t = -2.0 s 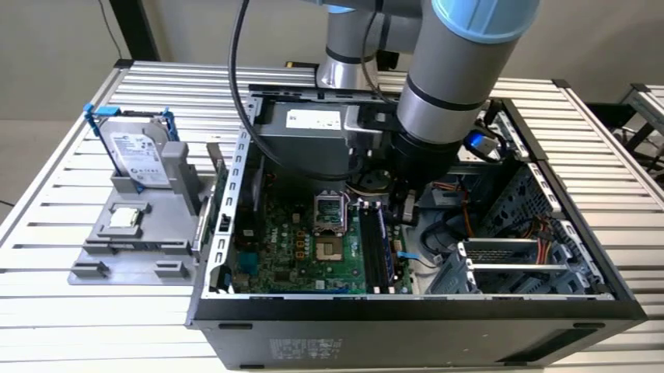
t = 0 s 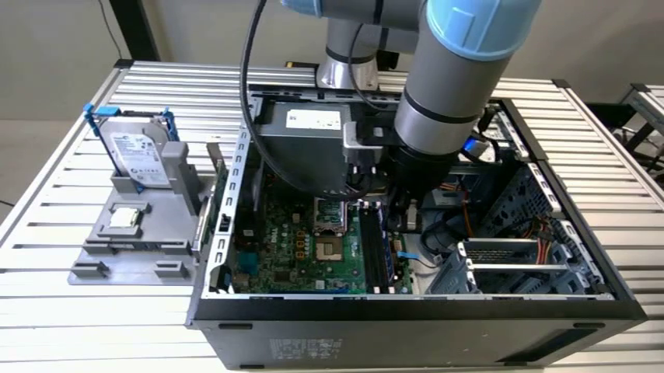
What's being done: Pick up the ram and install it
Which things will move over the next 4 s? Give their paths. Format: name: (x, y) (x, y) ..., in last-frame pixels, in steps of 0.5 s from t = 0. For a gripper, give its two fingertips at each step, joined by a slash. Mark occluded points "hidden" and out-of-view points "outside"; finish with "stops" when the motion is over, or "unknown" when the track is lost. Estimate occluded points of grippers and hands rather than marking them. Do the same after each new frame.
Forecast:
gripper: (389, 227)/(389, 227) (387, 231)/(387, 231) (386, 235)/(386, 235) (386, 236)/(386, 236) (389, 228)/(389, 228) (392, 218)/(392, 218) (396, 209)/(396, 209) (400, 198)/(400, 198) (404, 187)/(404, 187)

